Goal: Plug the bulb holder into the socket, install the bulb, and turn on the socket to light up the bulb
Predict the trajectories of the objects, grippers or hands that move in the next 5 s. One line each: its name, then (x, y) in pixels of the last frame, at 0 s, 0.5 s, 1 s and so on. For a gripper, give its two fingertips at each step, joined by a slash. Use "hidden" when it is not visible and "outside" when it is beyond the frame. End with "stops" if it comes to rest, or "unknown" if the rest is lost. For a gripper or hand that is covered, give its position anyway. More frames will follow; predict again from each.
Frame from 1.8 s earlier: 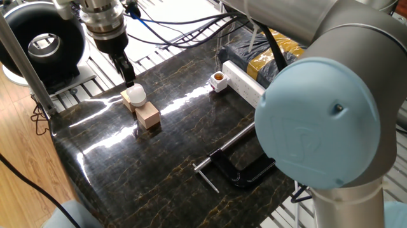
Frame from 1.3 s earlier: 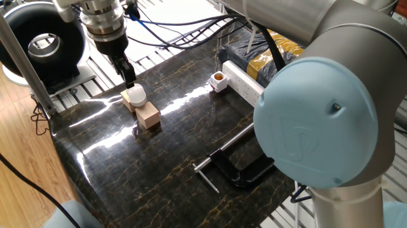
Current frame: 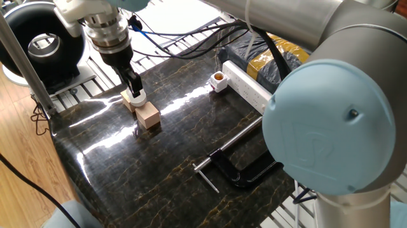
white light bulb: (137, 96) (137, 96) (137, 96) (137, 95) (136, 95) (138, 84) (141, 67) (144, 64) (149, 61) (160, 61) (173, 64)
gripper: (137, 96)/(126, 83) (137, 96)/(127, 85) (138, 97)/(128, 86) (137, 97)/(129, 88) (136, 97)/(130, 89) (134, 89)/(129, 84) (137, 70)/(132, 65) (146, 58)/(142, 56) (147, 58)/(142, 55) (162, 60)/(160, 59) (171, 62)/(171, 62)

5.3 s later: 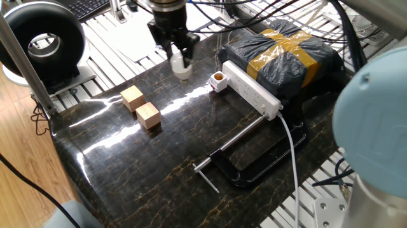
white light bulb: (181, 66) (196, 61) (203, 56) (207, 56) (211, 57) stops
gripper: (179, 64)/(179, 64) (194, 59)/(194, 59) (202, 54)/(202, 54) (209, 56)/(209, 56) (212, 55)/(212, 55) stops

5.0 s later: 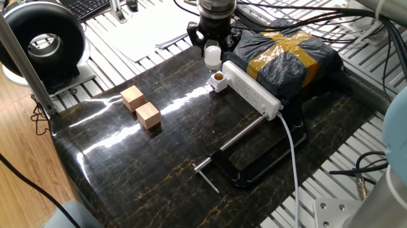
white light bulb: (213, 59) (215, 61) (217, 63) (219, 64) (221, 64) (219, 65) stops
gripper: (212, 58)/(212, 57) (214, 60)/(214, 60) (216, 61)/(216, 61) (219, 63)/(219, 63) (220, 63)/(220, 63) (218, 64)/(218, 64) stops

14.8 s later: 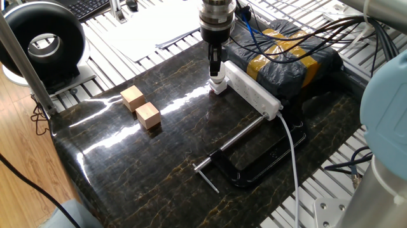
gripper: (213, 76)/(213, 68) (213, 77)/(212, 63) (214, 77)/(212, 62) (216, 75)/(211, 60) (220, 76)/(209, 62) (221, 75)/(205, 63) (225, 76)/(205, 67) (226, 73)/(205, 66) (226, 72)/(206, 66) (225, 72)/(209, 68) (222, 73)/(213, 70)

